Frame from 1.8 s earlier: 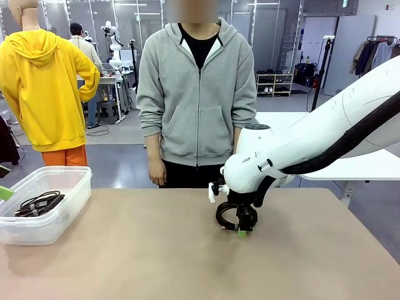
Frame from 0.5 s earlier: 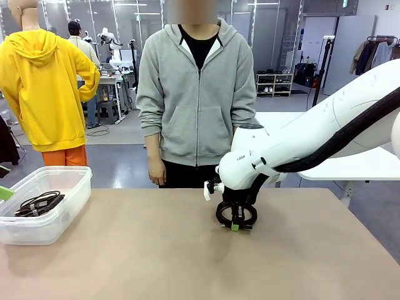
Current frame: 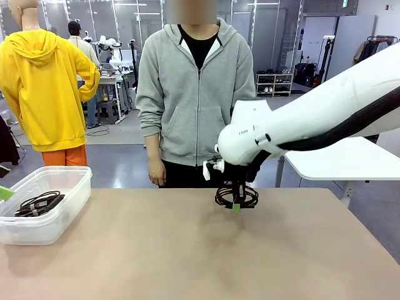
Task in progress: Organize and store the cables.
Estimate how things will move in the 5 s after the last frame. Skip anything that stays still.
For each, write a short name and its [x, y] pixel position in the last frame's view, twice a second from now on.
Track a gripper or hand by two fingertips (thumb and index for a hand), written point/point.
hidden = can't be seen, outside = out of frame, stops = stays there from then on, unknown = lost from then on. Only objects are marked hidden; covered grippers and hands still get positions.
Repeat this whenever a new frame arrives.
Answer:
coiled black cable: [236, 197] [218, 200] [198, 231] [193, 241] [193, 246] stops
hand on the left: [165, 182]/[162, 185] [165, 182]/[162, 185] [164, 181]/[161, 184] [165, 181]/[162, 184] [167, 181]/[163, 184] [167, 181]/[164, 184] [163, 181]/[160, 184] [158, 181]/[156, 184] stops
hand on the right: outside [226, 182]/[229, 185] outside outside outside outside [222, 182]/[226, 184] [219, 183]/[222, 186] stops
robot's left gripper: [8, 196]/[6, 175] [8, 196]/[6, 175] [8, 196]/[6, 175] [8, 196]/[6, 175] [8, 196]/[6, 175] [35, 199]/[35, 175] [101, 221]/[100, 193] [153, 245]/[153, 214] [172, 244]/[170, 214] [172, 244]/[170, 214] [185, 259]/[184, 230]
robot's right gripper: [236, 206]/[237, 209] [216, 212]/[217, 214] [193, 246]/[194, 249] [191, 248]/[191, 263] [191, 241]/[190, 261] [228, 215]/[225, 238] [288, 206]/[284, 229] [340, 188]/[333, 207] [353, 191]/[348, 210] stops

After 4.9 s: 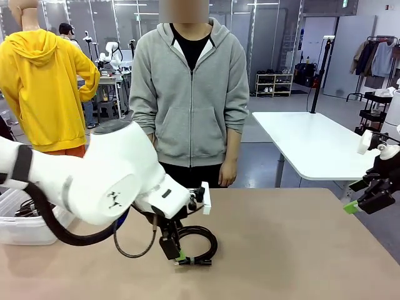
coiled black cable: [193, 246] [193, 246] [193, 246] [193, 246] [192, 247] [192, 242] [191, 225] [186, 218] [143, 204] [91, 187] [39, 171]
robot's left gripper: [182, 258]/[181, 228] [189, 260]/[188, 233] [193, 273]/[191, 248] [194, 268]/[193, 260] [194, 264]/[194, 263] [194, 261]/[194, 258] [191, 237]/[191, 233] [188, 239]/[188, 236] [131, 209]/[133, 205] [60, 195]/[62, 191] [8, 189]/[12, 185]

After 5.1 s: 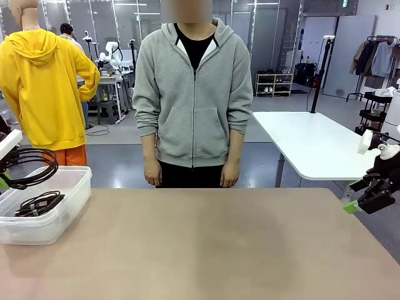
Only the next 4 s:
coiled black cable: [29, 167] [34, 176] [39, 188] [40, 201] stops
robot's left gripper: [5, 188]/[9, 184] [15, 192]/[18, 190] [24, 201]/[26, 198] [16, 205]/[31, 186] stops

